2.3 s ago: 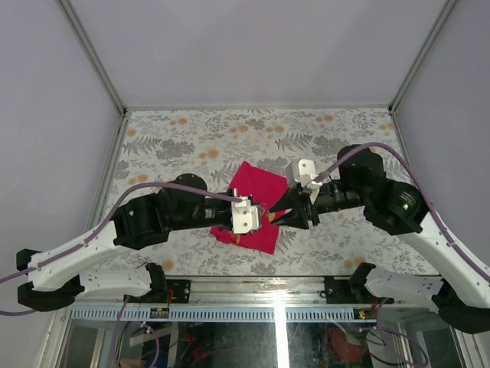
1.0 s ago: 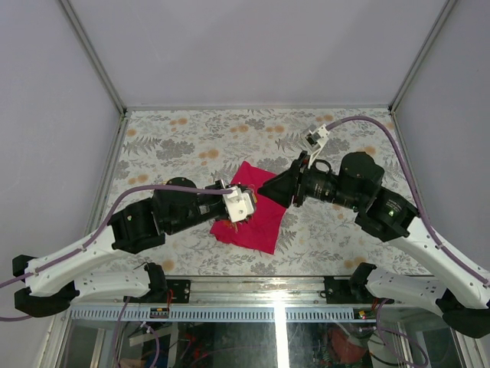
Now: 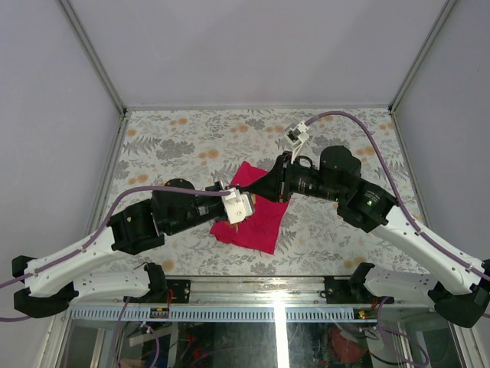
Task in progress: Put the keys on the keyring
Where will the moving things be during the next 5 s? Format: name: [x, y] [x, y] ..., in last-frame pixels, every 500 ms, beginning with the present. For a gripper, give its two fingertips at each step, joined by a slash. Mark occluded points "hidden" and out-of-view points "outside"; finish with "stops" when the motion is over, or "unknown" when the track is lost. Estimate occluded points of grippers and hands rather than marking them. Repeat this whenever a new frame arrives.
keyring with tagged keys: [242, 207] [244, 208] [245, 208] [245, 206] [243, 207] [238, 209] [241, 215] [262, 216] [268, 207] [263, 204] [263, 203]
robot's left gripper: [248, 188]/[249, 190] [244, 182]/[248, 194] [237, 185]/[243, 200] [242, 190]/[245, 199] [244, 194]/[245, 196] [238, 201]/[238, 202] [240, 200]/[241, 201] [276, 208]/[276, 209] [266, 189]/[268, 191] [258, 177]/[261, 178] [247, 181]/[255, 184]
robot's right gripper: [248, 187]/[249, 186] [247, 188]/[247, 188] [255, 187]/[255, 187] [257, 188]/[257, 188] [264, 186]/[265, 183] [286, 180]/[292, 175] [285, 196]/[308, 184] [295, 207]/[319, 198] [297, 213]/[322, 206] [300, 215]/[326, 209] [303, 216]/[329, 210]

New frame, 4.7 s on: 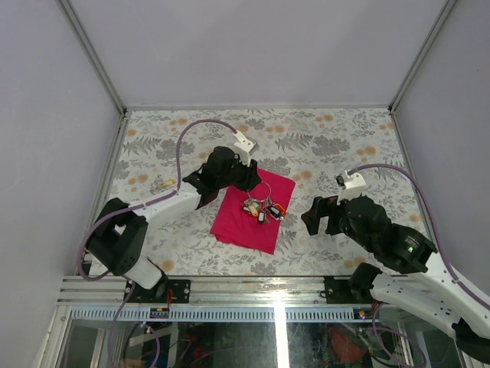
keyring with tagged keys: [263, 203] [263, 203] [263, 203] [263, 197] [273, 204] [300, 219] [318, 233] [319, 227] stops
robot's left gripper: [252, 174]/[259, 178] [244, 184]/[251, 186] [245, 185]/[250, 187] [248, 178]/[249, 178] [256, 182]/[257, 183] [298, 200]/[298, 201] [324, 208]/[325, 209] [304, 175]/[312, 182] [235, 163]/[261, 171] [180, 191]/[208, 194] [174, 198]/[201, 201]
robot's right gripper: [303, 215]/[328, 209] [303, 216]/[329, 210] [303, 215]/[329, 210] [304, 215]/[330, 210] [305, 215]/[330, 210] [320, 207]/[345, 204] [323, 208]/[348, 206] [327, 209]/[353, 208] [323, 207]/[352, 205] [330, 206]/[358, 202] [329, 210]/[357, 204]

